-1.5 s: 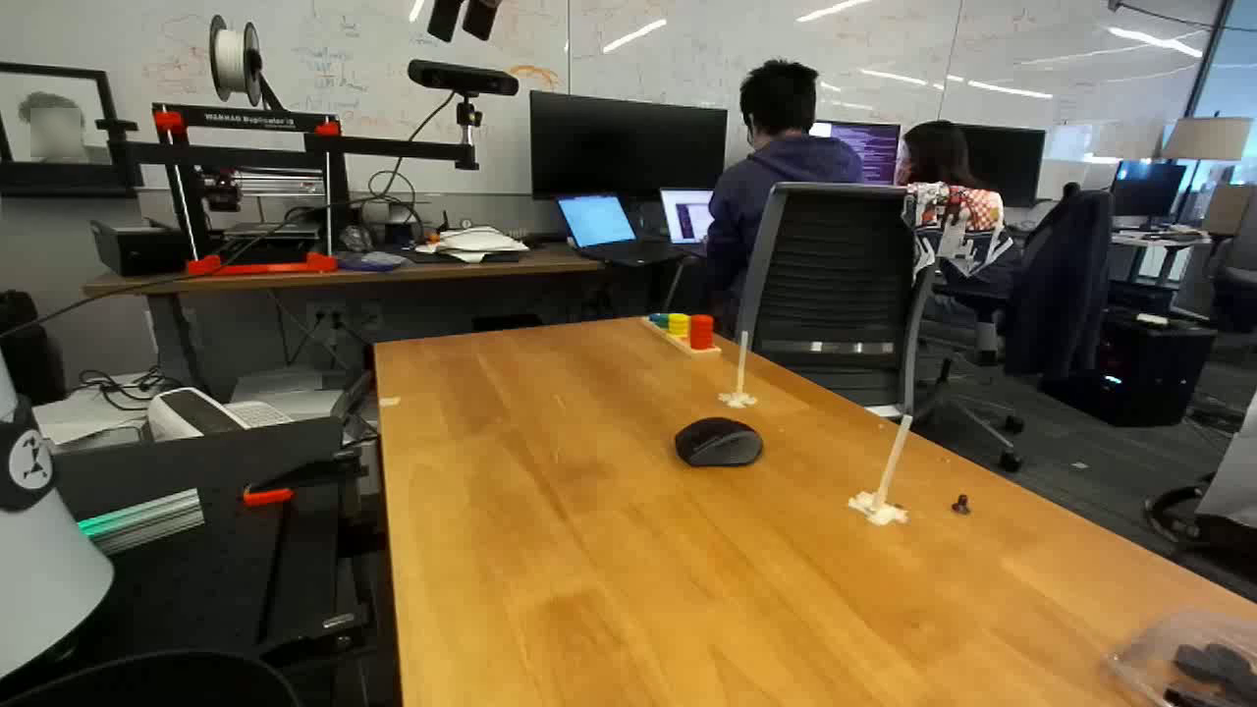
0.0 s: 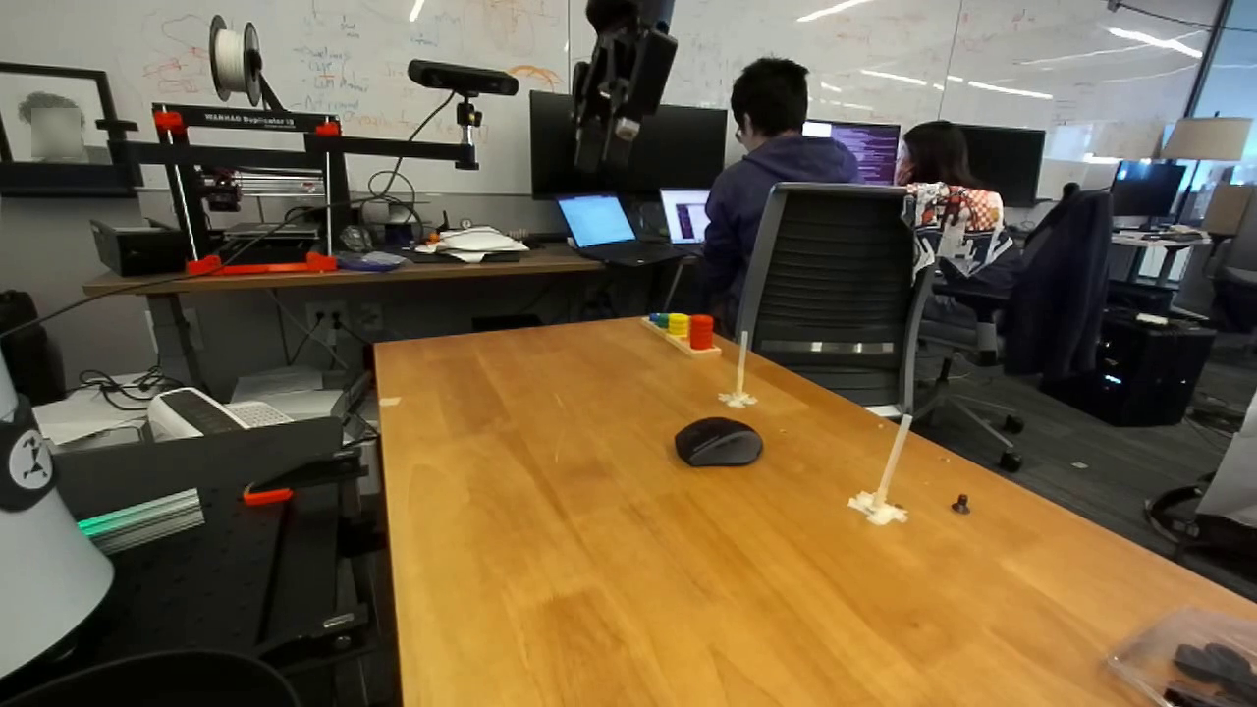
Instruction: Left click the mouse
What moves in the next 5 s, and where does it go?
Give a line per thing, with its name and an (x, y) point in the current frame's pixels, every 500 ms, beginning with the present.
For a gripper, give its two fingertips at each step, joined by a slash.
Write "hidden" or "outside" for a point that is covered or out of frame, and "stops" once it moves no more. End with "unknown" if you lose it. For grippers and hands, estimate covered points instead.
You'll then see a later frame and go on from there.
gripper: (616, 166)/(586, 170) (649, 246)/(646, 245) (689, 299)/(689, 299) (687, 360)/(687, 360) (693, 402)/(692, 402) (700, 433)/(699, 433) (695, 445)/(695, 444) (698, 430)/(697, 430) (721, 329)/(720, 329) (700, 214)/(696, 214) (689, 132)/(674, 135)

